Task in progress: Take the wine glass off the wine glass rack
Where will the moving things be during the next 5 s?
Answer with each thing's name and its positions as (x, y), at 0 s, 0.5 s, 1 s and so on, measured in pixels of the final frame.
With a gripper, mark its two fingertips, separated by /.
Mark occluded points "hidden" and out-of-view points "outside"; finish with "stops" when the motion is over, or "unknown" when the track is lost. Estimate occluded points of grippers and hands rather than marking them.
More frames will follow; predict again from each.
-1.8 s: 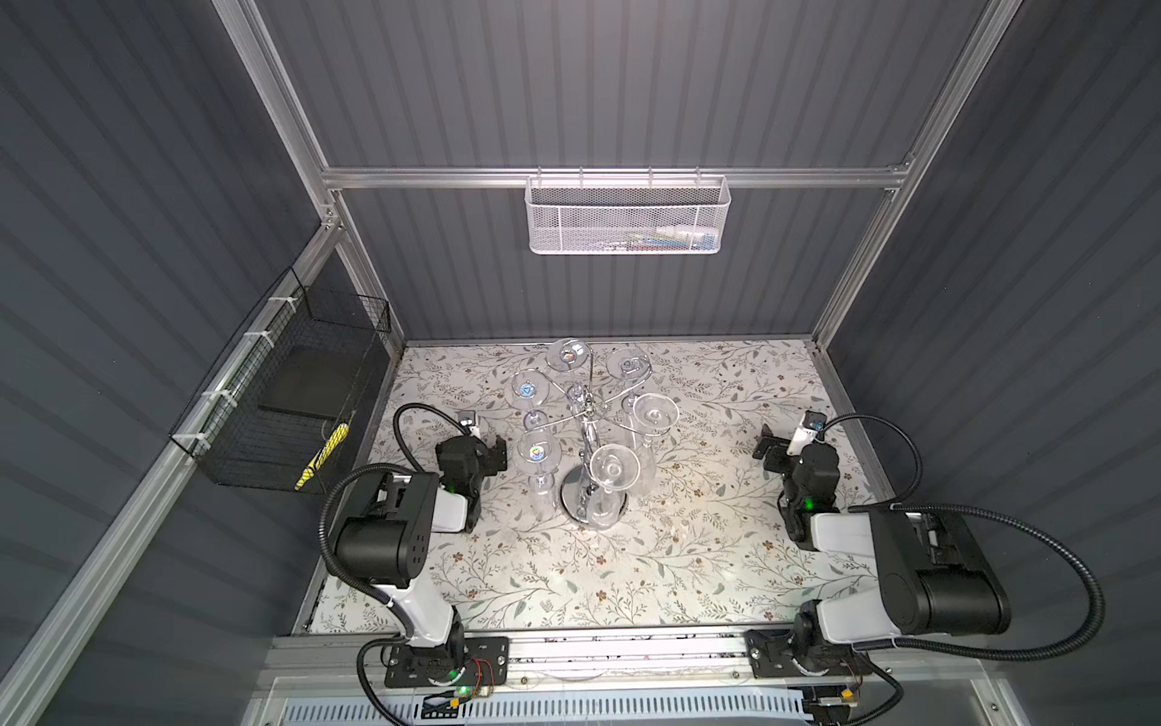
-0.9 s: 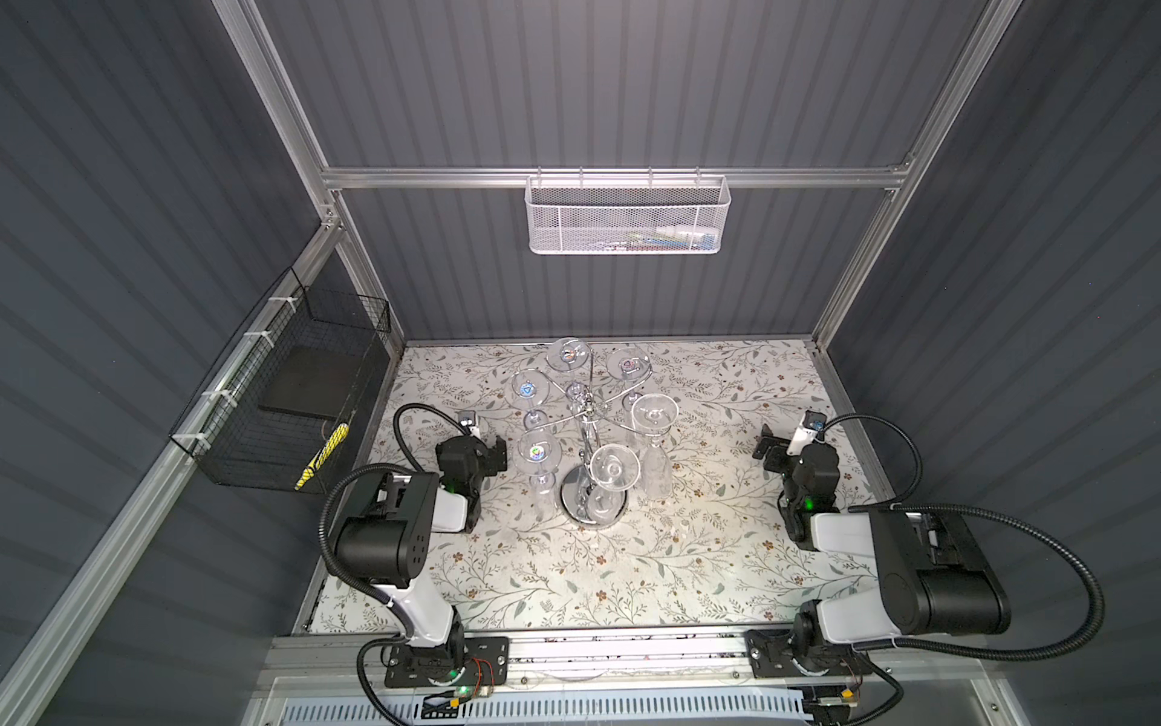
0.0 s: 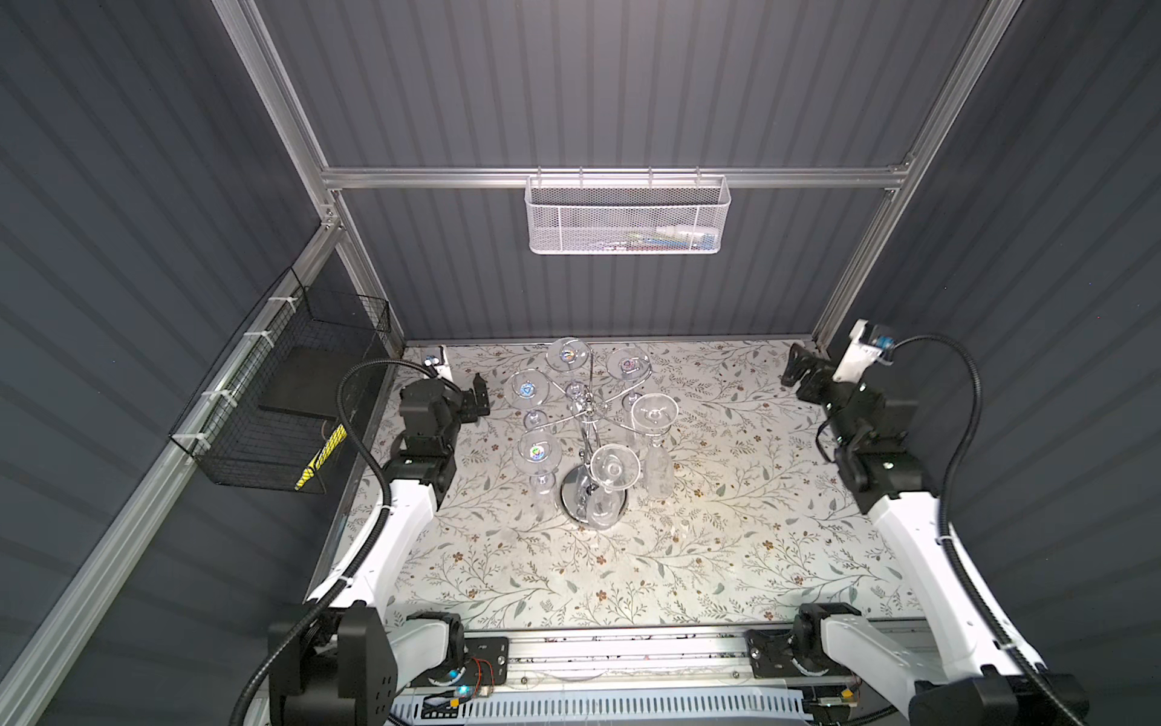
robot's left gripper: (426, 380)/(476, 376) (426, 354)/(478, 348) (444, 353)/(491, 346) stops
robot's right gripper: (793, 346)/(846, 359) (727, 348)/(751, 369) (683, 385)/(698, 407) (669, 394)/(677, 407) (667, 399)/(670, 406) stops

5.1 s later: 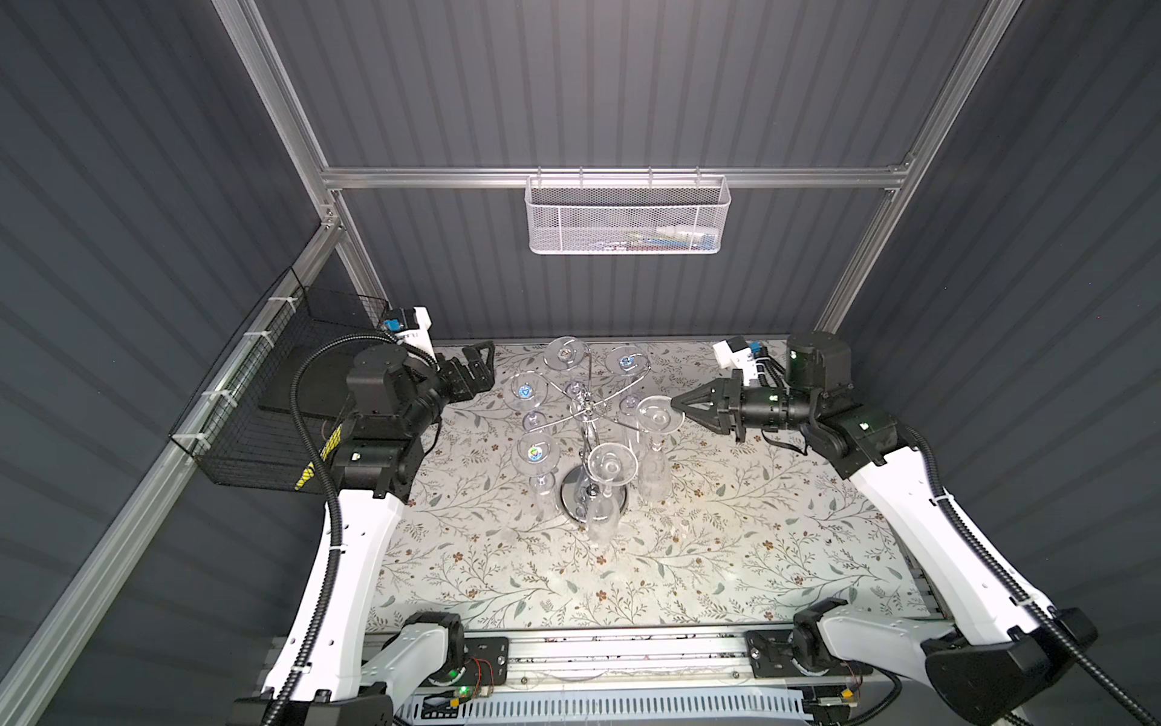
clear champagne flute: (653, 452) (644, 443) (633, 428) (639, 425) (644, 421) (653, 420) (674, 411) (697, 361) (708, 296) (700, 252) (689, 243)
robot's left gripper: (444, 355)/(490, 345) (444, 354)/(490, 344) (446, 354)/(492, 344) (446, 355)/(492, 345) (449, 357)/(494, 348) (449, 358)/(494, 348) (447, 346)/(492, 336) (460, 299)/(495, 282) (562, 260)/(578, 238) (646, 275)/(653, 249) (693, 277)/(690, 252)
robot's right gripper: (672, 404)/(673, 407) (657, 395)/(658, 397) (647, 380)/(648, 382) (647, 378)/(648, 380) (657, 370)/(658, 373) (671, 372)/(672, 375) (696, 367)/(697, 369) (722, 327)/(722, 329) (735, 276)/(735, 276) (739, 272)/(740, 269) (730, 282)/(731, 278)

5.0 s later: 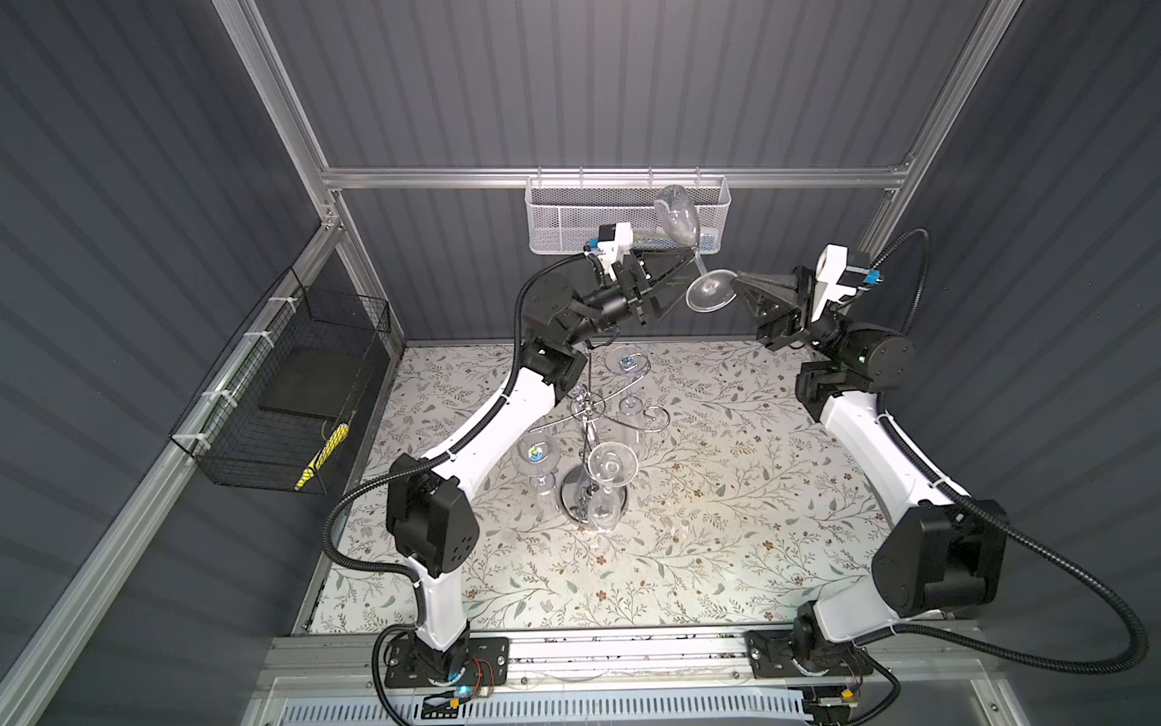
clear champagne flute: (689, 243) (680, 243) (679, 239) (680, 233) (664, 225) (645, 231) (649, 269) (649, 272) stops
robot's left gripper: (693, 277)/(690, 252) (702, 273)/(700, 259) (700, 261)/(699, 259) (701, 262)/(700, 260) (693, 264)/(694, 264) (638, 272)/(642, 275) (632, 305)/(636, 309) stops
robot's right gripper: (730, 282)/(731, 278) (721, 291)/(722, 286) (718, 299)/(719, 295) (723, 326)/(737, 261) (766, 282)/(793, 245) (737, 247)/(756, 236) (654, 273)/(678, 248) (640, 259)/(674, 238) (638, 250)/(670, 233) stops

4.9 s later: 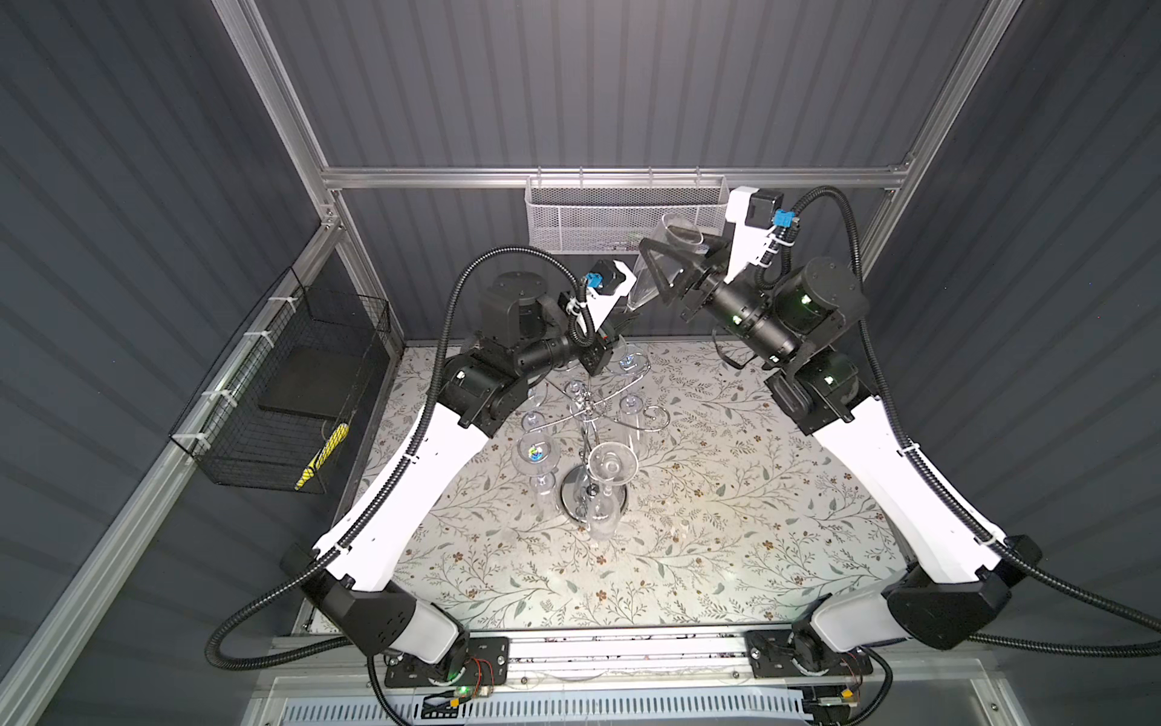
clear champagne flute: (653, 280) (649, 283) (692, 262) (728, 281) (726, 337) (713, 368) (710, 375) stops
robot's left gripper: (634, 311)/(637, 315) (618, 295)/(638, 317) (591, 289)/(618, 316) (553, 300)/(584, 323) (535, 329)/(566, 347) (533, 348)/(563, 362) (540, 350)/(570, 364) (549, 351)/(578, 365) (549, 351)/(578, 365) (545, 343)/(576, 358) (537, 342)/(570, 358)
robot's right gripper: (642, 244)/(664, 231) (639, 248)/(661, 235) (671, 229)/(696, 215) (734, 234)/(763, 222) (713, 317)/(738, 309) (704, 341)/(728, 336) (699, 350)/(723, 347) (692, 353)/(716, 348) (683, 353)/(721, 346) (685, 355)/(726, 348) (693, 347)/(736, 341)

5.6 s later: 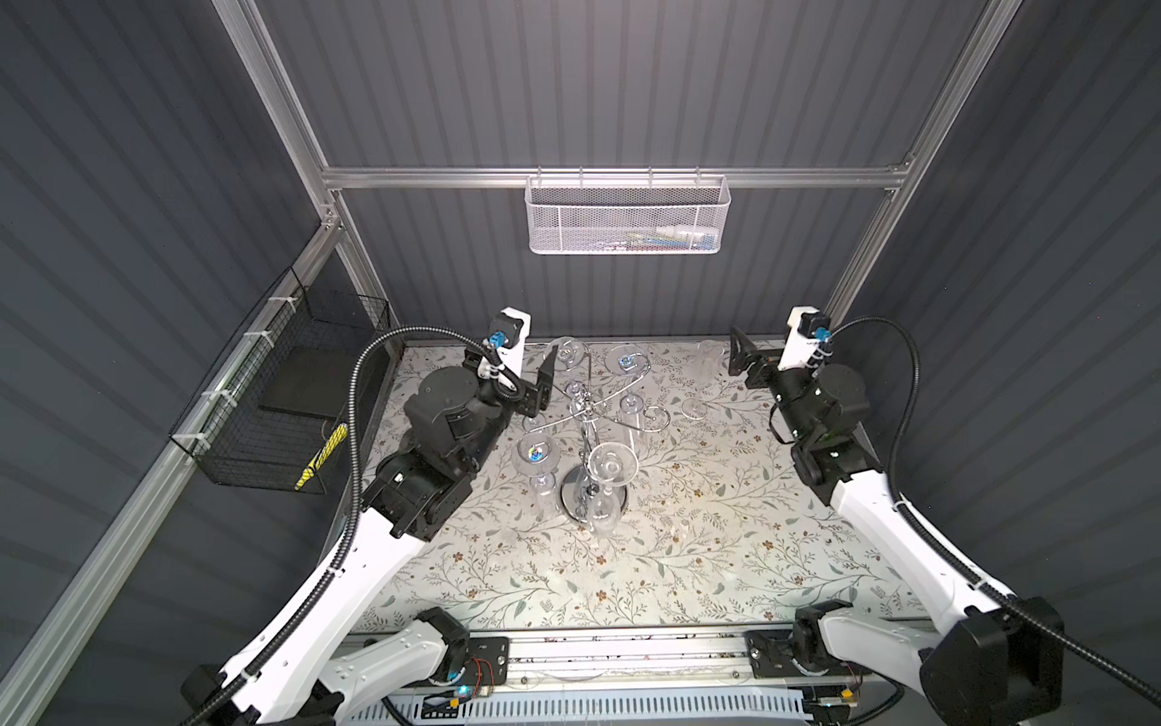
robot's left gripper: (511, 331)/(555, 348) (449, 377)/(496, 379) (452, 428)/(490, 424) (470, 429)/(508, 424) (471, 426)/(509, 421) (471, 430)/(509, 426) (467, 431)/(505, 426) (467, 432)/(504, 427) (466, 432)/(504, 427) (460, 435)/(498, 430) (458, 437)/(496, 432)
robot's right gripper: (733, 329)/(784, 326) (722, 371)/(765, 379) (719, 426)/(730, 437) (659, 464)/(665, 476) (633, 466)/(637, 477) (628, 459)/(631, 469) stops

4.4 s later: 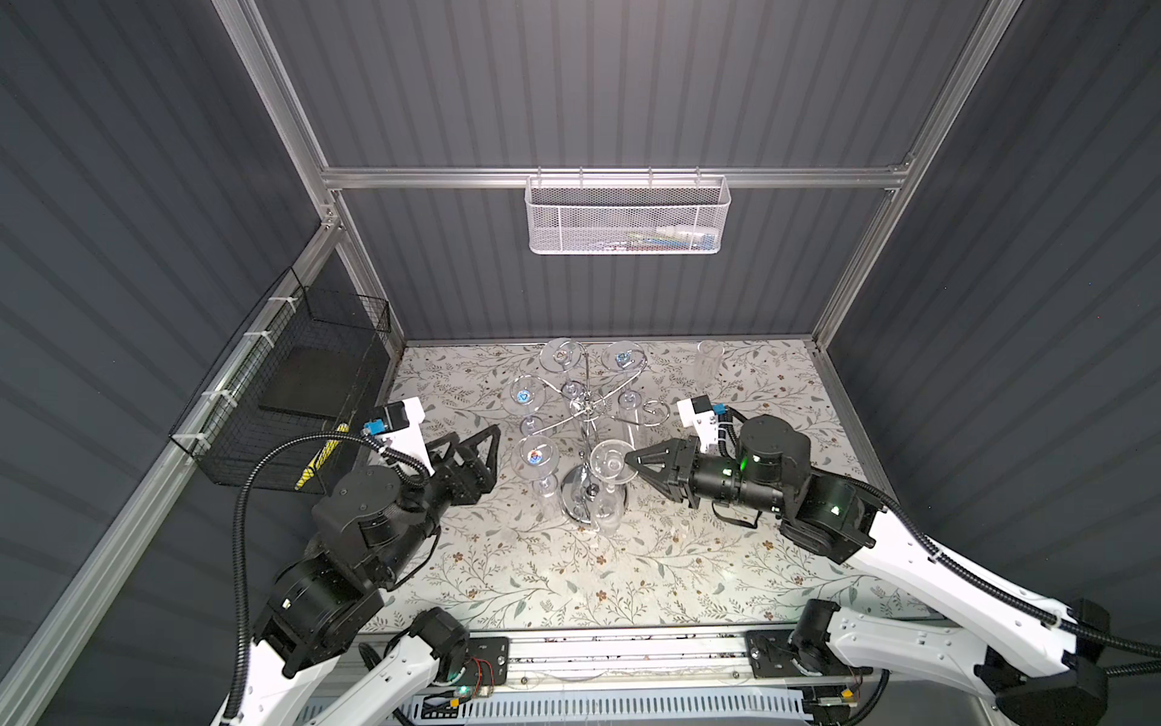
clear champagne flute: (608, 492) (611, 494) (611, 492) (604, 486) (596, 481) (596, 472) (610, 461) (648, 472) (733, 416) (698, 383) (663, 350)
robot's left gripper: (462, 434)/(500, 429) (458, 436)/(496, 431) (457, 438)/(495, 433) (452, 441)/(490, 435) (445, 444)/(484, 439) (436, 450)/(477, 445) (431, 453)/(473, 447) (434, 444)/(475, 438) (489, 391)/(527, 386) (566, 331)/(590, 322) (614, 326)/(624, 312)
robot's right gripper: (626, 458)/(630, 464) (628, 462)/(629, 464) (628, 460)/(629, 462) (621, 453)/(622, 455) (606, 448)/(608, 451) (610, 437)/(612, 439) (624, 420)/(626, 422) (667, 435)/(669, 438) (753, 401)/(755, 403) (730, 350)/(732, 348) (691, 400)/(691, 394)

